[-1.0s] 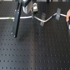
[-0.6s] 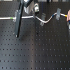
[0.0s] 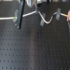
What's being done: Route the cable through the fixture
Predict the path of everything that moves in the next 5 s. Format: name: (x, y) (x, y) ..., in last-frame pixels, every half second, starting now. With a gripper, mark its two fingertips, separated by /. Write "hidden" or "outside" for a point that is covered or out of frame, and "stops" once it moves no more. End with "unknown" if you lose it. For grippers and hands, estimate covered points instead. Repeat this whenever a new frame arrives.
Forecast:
white cable with colored tape bands: (36, 12) (37, 12) (38, 11) (37, 11) (38, 11) (38, 11) (38, 12) (37, 15) (36, 16) (35, 16) (34, 16)
robot gripper: (37, 13)/(37, 11) (40, 13)/(41, 11) (42, 11)/(42, 10) (40, 11)/(40, 10) (40, 11)/(40, 10) (41, 12)/(41, 10) (41, 12)/(41, 10) (41, 14)/(41, 13) (39, 16)/(39, 14) (39, 16)/(39, 15) (38, 17)/(38, 15)

